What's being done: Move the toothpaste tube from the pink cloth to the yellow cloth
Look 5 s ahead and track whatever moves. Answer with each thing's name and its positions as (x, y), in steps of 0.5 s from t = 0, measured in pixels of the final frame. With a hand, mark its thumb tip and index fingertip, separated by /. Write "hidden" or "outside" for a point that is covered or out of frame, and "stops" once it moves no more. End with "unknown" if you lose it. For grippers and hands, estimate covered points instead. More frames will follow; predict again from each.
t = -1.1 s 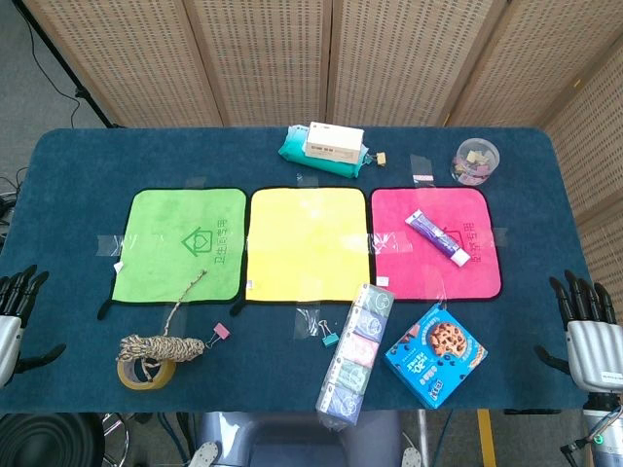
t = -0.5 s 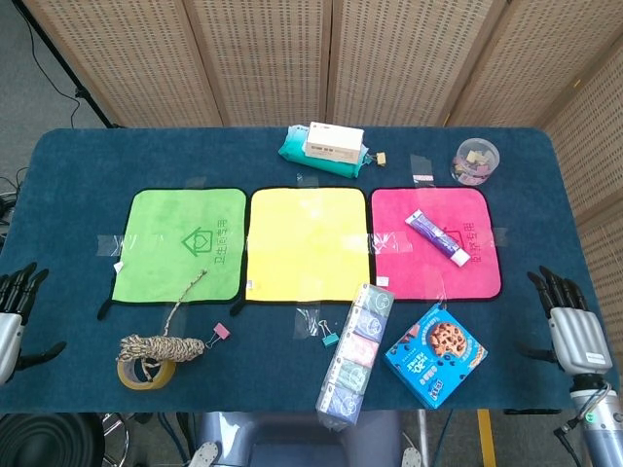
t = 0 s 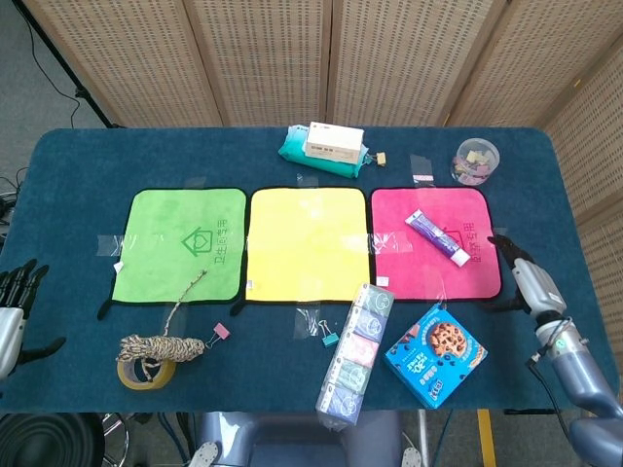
purple toothpaste tube: (437, 237) (437, 237) (432, 236) (416, 230) (396, 227) (375, 227) (355, 228) (344, 226) (335, 229) (319, 232) (301, 238)
right robot hand: (480, 305)/(489, 238) (447, 285)/(465, 230) (422, 286)/(440, 234) (402, 281)/(420, 231) (381, 283)/(395, 231) (359, 285)/(370, 232) (338, 290)/(347, 234) (325, 288)/(333, 231) (314, 290)/(320, 233) (296, 293)/(301, 236) (277, 299)/(281, 240)

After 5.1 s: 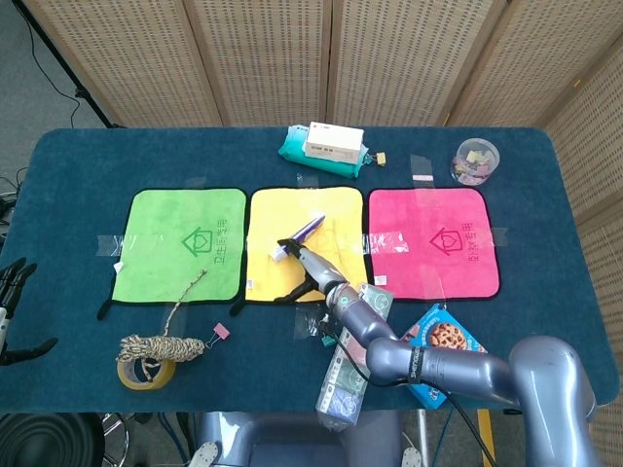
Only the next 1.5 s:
right robot hand: (274, 300)/(277, 241) (272, 299)/(275, 238) (325, 288)/(324, 222) (416, 282)/(407, 214)

